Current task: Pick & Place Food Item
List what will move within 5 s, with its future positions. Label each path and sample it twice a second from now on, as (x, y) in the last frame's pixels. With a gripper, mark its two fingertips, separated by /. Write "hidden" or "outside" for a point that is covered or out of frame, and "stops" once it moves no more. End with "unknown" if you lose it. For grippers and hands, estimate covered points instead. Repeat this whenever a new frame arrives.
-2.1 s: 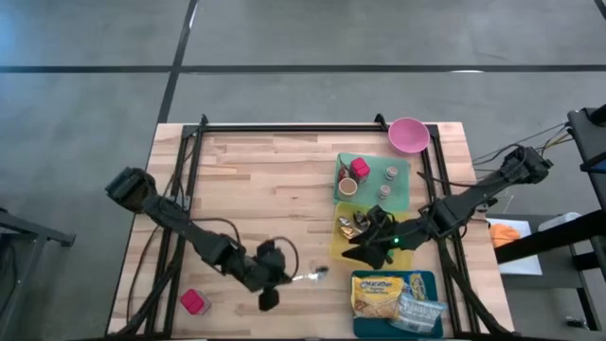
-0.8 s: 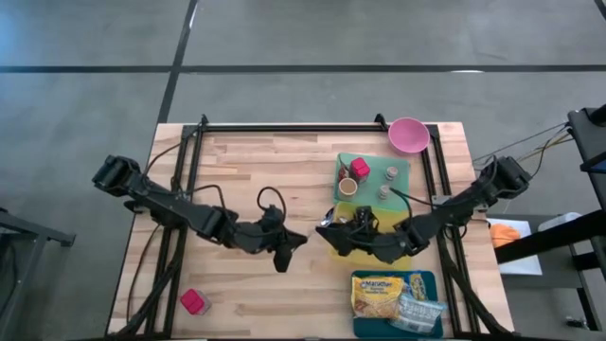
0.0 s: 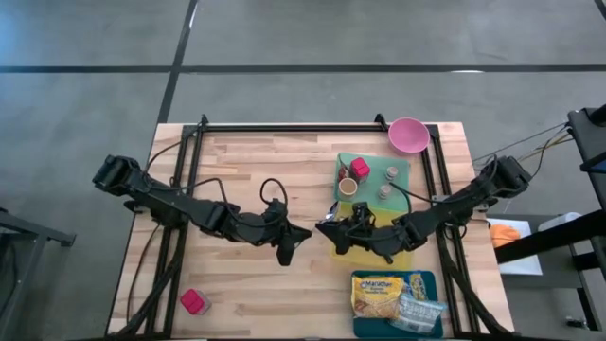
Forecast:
silver spoon: (316, 229) (314, 229) (315, 229) (332, 228) (360, 230) (371, 236) (372, 242) stops
robot's left gripper: (311, 234)/(311, 234) (311, 235)/(311, 235) (310, 232)/(313, 238) (304, 227)/(308, 239) (293, 238)/(295, 252) (291, 241)/(293, 255) (289, 242)/(291, 256) (287, 241)/(290, 255) (285, 241)/(289, 255) (281, 247)/(284, 261) (252, 278)/(246, 294)
robot's right gripper: (316, 224)/(319, 222) (315, 219)/(315, 219) (315, 220)/(315, 220) (326, 221)/(326, 221) (362, 224)/(362, 224) (371, 228)/(371, 228) (368, 238)/(368, 238) (368, 242)/(368, 242) (367, 243)/(368, 241) (363, 248)/(373, 237) (359, 243)/(370, 231)

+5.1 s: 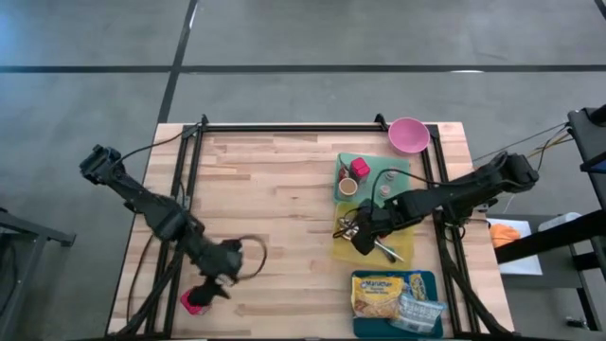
robot's left gripper: (240, 282)/(233, 298) (203, 290)/(189, 302) (197, 295)/(183, 306) (201, 296)/(189, 308) (201, 298)/(190, 311) (206, 293)/(186, 316) (204, 294)/(188, 314) (203, 296)/(185, 314) (204, 295)/(188, 312) (205, 294)/(190, 309) (201, 297)/(192, 309)

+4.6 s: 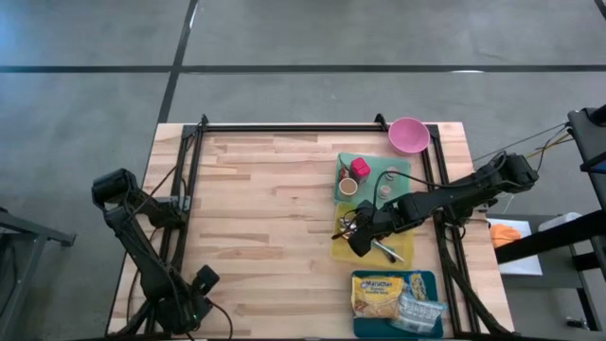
clear container with pink lid: hidden (202, 307) (240, 280) (277, 254) (295, 243) (300, 241) (301, 241) (301, 240) (301, 223) (301, 203) (298, 206)
robot's left gripper: (204, 295)/(191, 308) (205, 295)/(196, 308) (255, 264)/(254, 277) (291, 244)/(290, 254) (299, 238)/(298, 249) (304, 239)/(303, 249) (302, 241)/(301, 251) (299, 236)/(297, 254) (290, 205)/(290, 219) stops
robot's right gripper: (353, 241)/(365, 231) (345, 243)/(357, 233) (329, 257)/(333, 242) (321, 247)/(324, 233) (319, 241)/(322, 228) (303, 246)/(305, 230) (302, 246)/(303, 238) (303, 248)/(303, 240) (305, 224)/(307, 215) (303, 207)/(306, 198) (298, 206)/(300, 197)

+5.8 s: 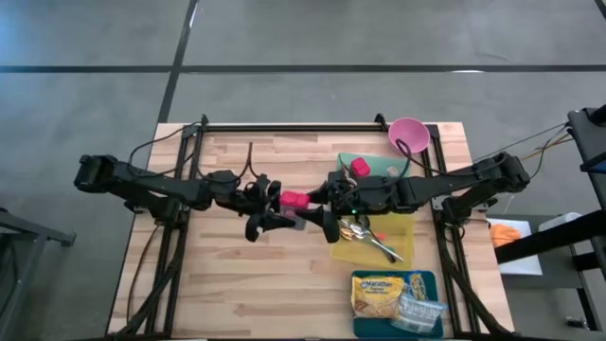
clear container with pink lid: (294, 210) (289, 228) (287, 233) (286, 233) (285, 234) (284, 235) (285, 235) (290, 231) (316, 210) (343, 189) (355, 180)
robot's left gripper: (300, 214)/(296, 223) (289, 235)/(287, 243) (287, 239)/(284, 246) (286, 240)/(283, 247) (284, 242)/(282, 248) (284, 241)/(282, 247) (283, 243)/(280, 249) (283, 240)/(279, 251) (281, 237)/(275, 246) (263, 222)/(248, 237) (259, 220)/(245, 234)
robot's right gripper: (296, 209)/(298, 197) (306, 226)/(309, 213) (302, 223)/(306, 214) (293, 231)/(295, 224) (289, 234)/(291, 226) (283, 239)/(285, 231) (284, 238)/(286, 232) (284, 236)/(286, 230) (293, 220)/(297, 214) (329, 193)/(336, 187) (367, 181)/(377, 176)

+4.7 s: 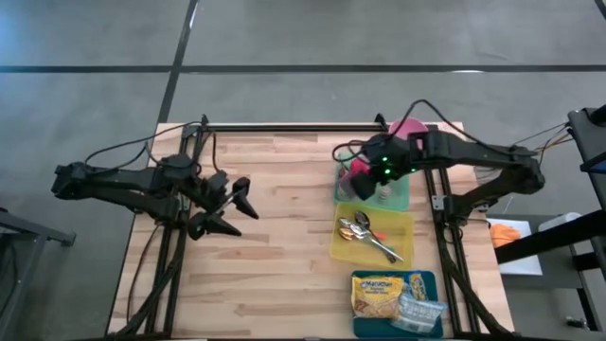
robot's left gripper: (259, 219)/(242, 235) (256, 222)/(240, 237) (250, 225)/(232, 240) (250, 226)/(233, 241) (250, 226)/(233, 241) (250, 227)/(233, 241) (250, 227)/(233, 241) (248, 226)/(230, 241) (236, 222)/(217, 238) (238, 215)/(222, 232) (226, 215)/(209, 232)
robot's right gripper: (349, 186)/(357, 180) (372, 188)/(382, 183) (366, 188)/(377, 185) (363, 188)/(373, 184) (360, 191)/(370, 187) (355, 192)/(372, 184) (355, 192)/(373, 185) (356, 192)/(373, 184) (359, 188)/(377, 180) (361, 190)/(364, 187) (373, 200)/(373, 199)

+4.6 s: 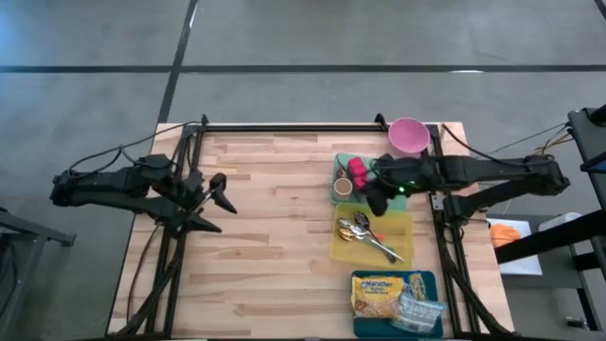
robot's left gripper: (238, 214)/(223, 231) (223, 214)/(206, 231) (220, 218)/(203, 237) (228, 215)/(213, 234) (240, 218)/(228, 234) (244, 208)/(238, 225) stops
robot's right gripper: (359, 190)/(360, 189) (380, 207)/(380, 206) (392, 225)/(392, 224) (400, 214)/(399, 213) (395, 214)/(394, 213) (390, 217)/(390, 216) (392, 229)/(391, 228) (387, 231)/(387, 230) stops

